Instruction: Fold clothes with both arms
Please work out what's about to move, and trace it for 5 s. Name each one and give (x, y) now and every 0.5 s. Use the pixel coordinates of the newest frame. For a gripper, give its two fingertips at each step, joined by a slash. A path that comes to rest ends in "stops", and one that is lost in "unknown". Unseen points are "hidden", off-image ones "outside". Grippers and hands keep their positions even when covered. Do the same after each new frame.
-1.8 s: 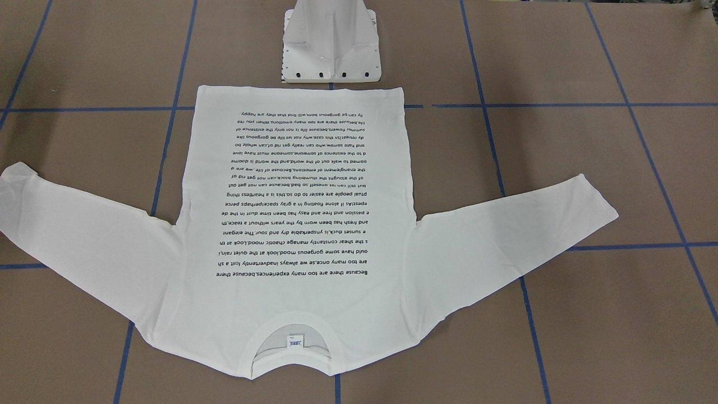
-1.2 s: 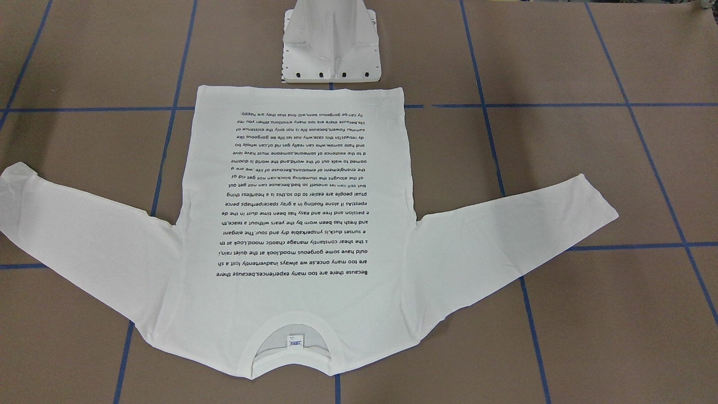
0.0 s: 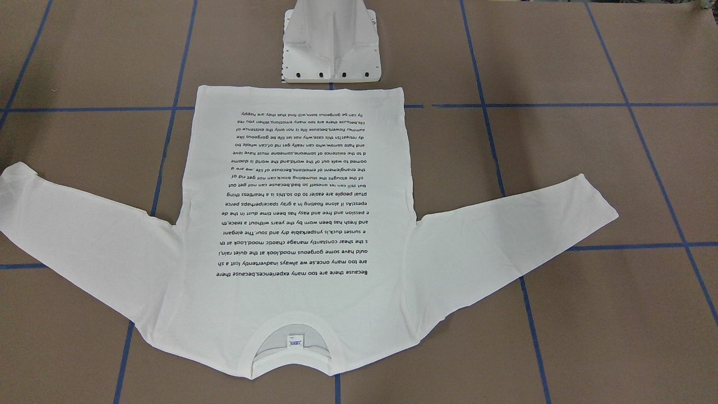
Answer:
white long-sleeved shirt with black text: (296, 238) (296, 238) (296, 238) (296, 238) (296, 238) (296, 238) (296, 238) (301, 238) (312, 237) (323, 237) (330, 237)
robot's right gripper: outside outside outside outside outside outside outside (15, 205)/(14, 205) (113, 227)/(112, 227) (258, 226)/(257, 226) (341, 221)/(340, 221)

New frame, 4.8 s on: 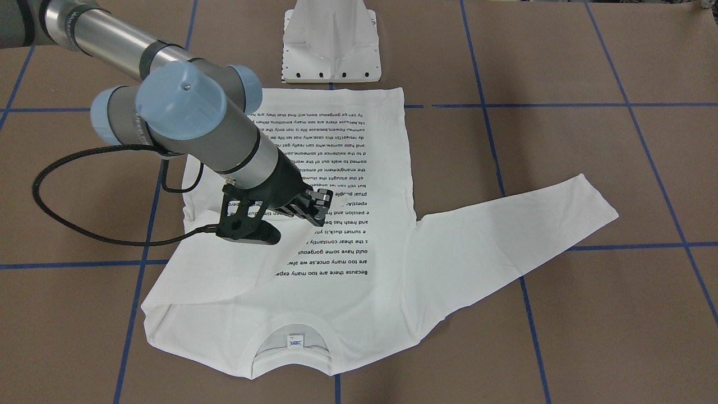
robot's left gripper: outside outside outside outside outside outside outside outside/(715, 130) (700, 173)/(667, 168) (649, 200)/(618, 197) (633, 211)/(607, 209)
robot's right gripper: (320, 223)/(319, 223) (363, 218)/(362, 218) (387, 211)/(386, 211) (394, 205)/(393, 205) (400, 204)/(399, 204) (412, 211)/(411, 212) (425, 215)/(404, 218) (417, 214)/(374, 215) (288, 214)/(250, 208) (194, 213)/(159, 207) (168, 206)/(133, 200)

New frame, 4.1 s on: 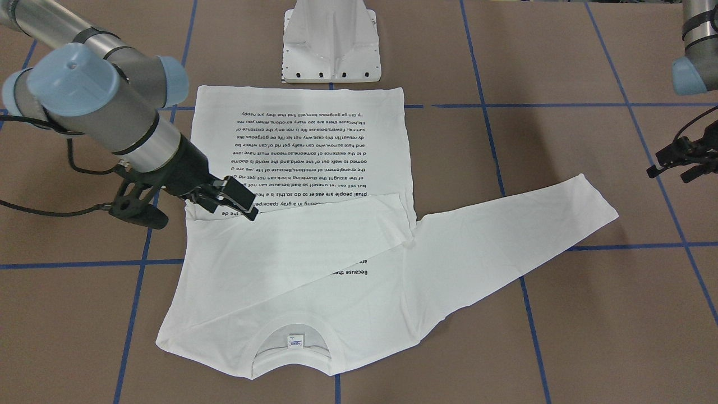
robot's left gripper: (683, 180)/(651, 175) (642, 204)/(613, 201) (632, 212)/(606, 211) (630, 214)/(605, 213) (632, 217)/(607, 215) (634, 218)/(610, 217) (630, 218)/(606, 217) (622, 216)/(601, 215) (617, 215)/(606, 214) (607, 215)/(606, 215) (565, 206)/(564, 206)
robot's right gripper: (257, 216)/(220, 210) (183, 210)/(148, 204) (165, 206)/(131, 200) (148, 204)/(113, 198) (136, 201)/(102, 194) (130, 197)/(96, 191) (126, 198)/(92, 191) (125, 199)/(92, 191) (125, 198)/(92, 191) (126, 199)/(92, 192) (101, 202)/(65, 197)

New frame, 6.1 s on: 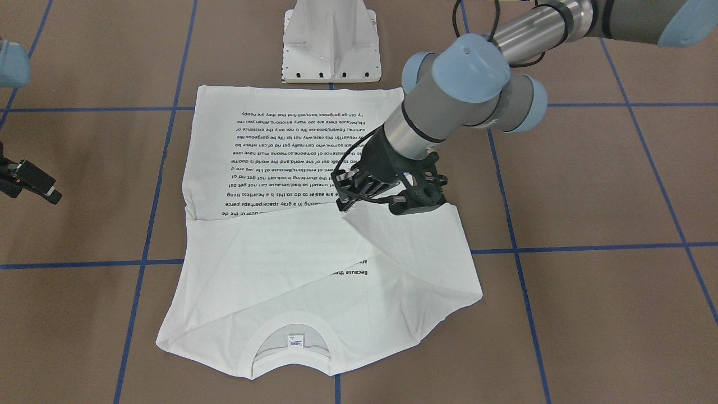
white long-sleeved shirt with black text: (311, 238) (301, 237) stops
robot's left gripper: (342, 206)/(342, 206) (260, 215)/(260, 215) (220, 204)/(220, 204) (212, 196)/(212, 196) (199, 194)/(199, 194) (190, 188)/(189, 188) (184, 182)/(180, 182) (186, 171)/(157, 165) (255, 165)/(228, 159) (330, 144)/(305, 138) (374, 144)/(351, 137)
robot's right gripper: (57, 200)/(19, 195) (54, 199)/(17, 193) (52, 198)/(15, 192) (51, 198)/(15, 191) (51, 197)/(14, 191) (50, 196)/(13, 190) (49, 193)/(13, 187) (51, 187)/(15, 181) (84, 174)/(55, 164) (150, 151)/(124, 138) (197, 122)/(173, 109)

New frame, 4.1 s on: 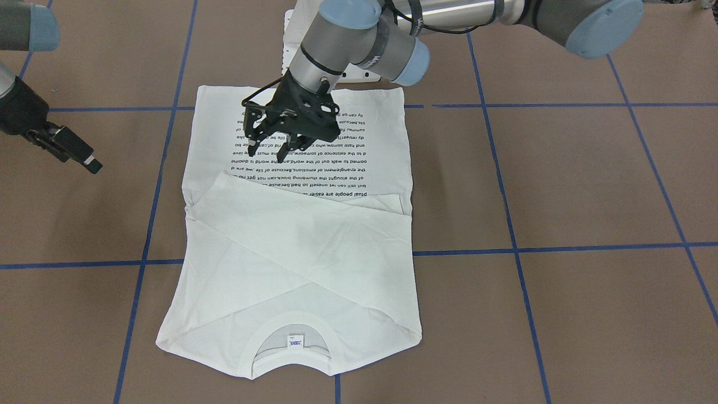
robot's left gripper: (278, 161)/(252, 154) (345, 142)/(321, 136) (379, 145)/(355, 139) (383, 146)/(358, 140) (382, 144)/(356, 137) (381, 142)/(355, 135) (381, 140)/(356, 133) (382, 137)/(356, 130) (386, 134)/(362, 130) (392, 105)/(371, 108) (405, 88)/(386, 95)
robot's right gripper: (99, 170)/(70, 159) (164, 143)/(139, 130) (203, 116)/(180, 103) (211, 103)/(191, 87) (209, 105)/(192, 88) (211, 100)/(195, 86) (213, 95)/(198, 83) (208, 89)/(207, 88) stops

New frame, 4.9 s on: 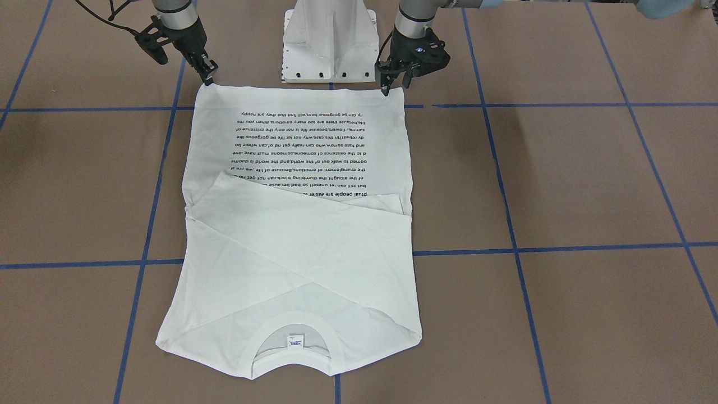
white long-sleeved shirt with black text: (296, 235) (296, 235) (296, 235) (296, 235) (296, 234) (296, 234) (299, 227) (303, 220) (304, 226) (303, 242) (302, 256)
robot's left gripper: (404, 88)/(385, 95) (410, 88)/(391, 96) (408, 87)/(393, 94) (406, 86)/(393, 92) (401, 88)/(396, 91) (396, 87)/(395, 87) (405, 74)/(404, 74) (415, 66)/(415, 66) (397, 65)/(397, 65) (390, 99)/(390, 99) (402, 169)/(402, 169)
robot's right gripper: (209, 85)/(209, 85) (210, 84)/(209, 84) (210, 84)/(210, 83) (209, 83)/(209, 83) (207, 84)/(207, 83) (207, 83)/(206, 83) (211, 76)/(210, 76) (217, 65)/(217, 65) (210, 64)/(209, 63) (192, 94)/(191, 93) (180, 162)/(180, 161)

